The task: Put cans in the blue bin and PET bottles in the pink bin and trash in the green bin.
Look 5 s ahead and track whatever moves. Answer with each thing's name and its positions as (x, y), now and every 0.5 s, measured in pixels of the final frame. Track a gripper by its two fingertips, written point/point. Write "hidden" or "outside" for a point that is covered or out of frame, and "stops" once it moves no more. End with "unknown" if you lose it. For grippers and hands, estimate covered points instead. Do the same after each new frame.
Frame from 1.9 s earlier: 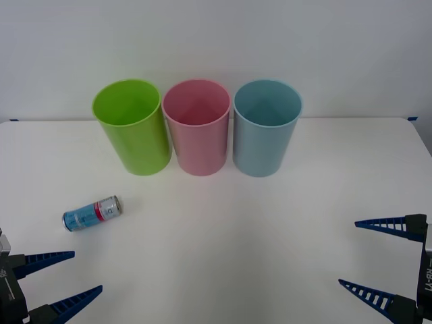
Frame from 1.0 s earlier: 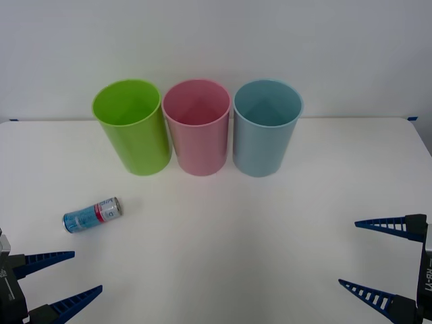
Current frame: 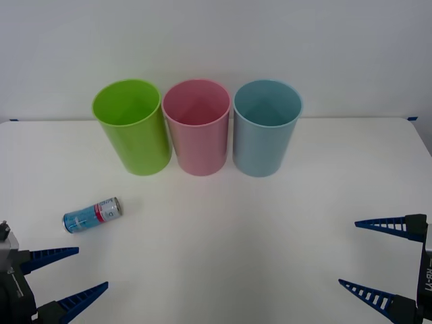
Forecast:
robot's left gripper: (103, 288)/(78, 255) (96, 261)/(65, 230) (79, 241)/(47, 209) (68, 233)/(44, 193) (64, 232)/(45, 191) (77, 244)/(62, 201) (78, 237)/(62, 198) (87, 241)/(71, 205) (99, 233)/(82, 199) (104, 230)/(88, 197) (109, 228)/(93, 196)

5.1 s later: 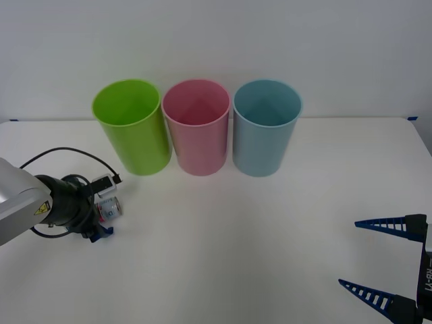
blue and silver drink can: (92, 215) (92, 215) (85, 217) (92, 209) (99, 201) (99, 212) (120, 204) (131, 166) (154, 109) (190, 63) (214, 38)
robot's left gripper: (110, 227)/(94, 196) (106, 221)/(95, 198) (93, 216)/(92, 214) (102, 209)/(101, 207) (107, 201)/(106, 199) (111, 215)/(110, 212) (134, 207)/(133, 204) (149, 168)/(148, 165) (163, 109)/(161, 107) (206, 55)/(204, 53) (228, 31)/(225, 30)

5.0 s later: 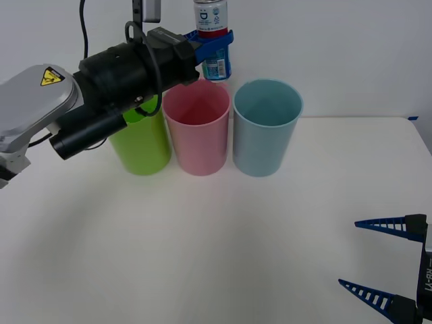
blue and silver drink can: (214, 38) (230, 38) (244, 48) (259, 57) (261, 60) (264, 65) (264, 68) (261, 138) (259, 142) stops
robot's left gripper: (228, 31)/(225, 30) (243, 31)/(241, 30) (255, 45)/(252, 44) (271, 52)/(269, 51) (272, 56)/(269, 55) (275, 60)/(273, 59) (281, 63)/(267, 59) (292, 63)/(257, 55) (296, 52)/(260, 45) (305, 4)/(266, 2) outside

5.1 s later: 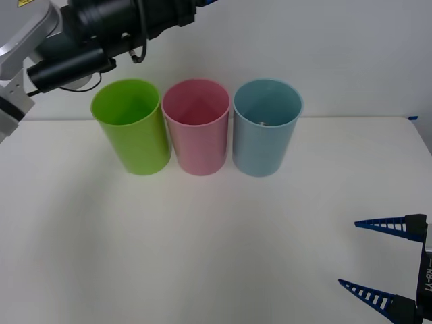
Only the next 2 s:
robot's left gripper: outside (176, 25)/(158, 7) (136, 133)/(124, 97) (121, 213)/(108, 171) (128, 252)/(106, 213)

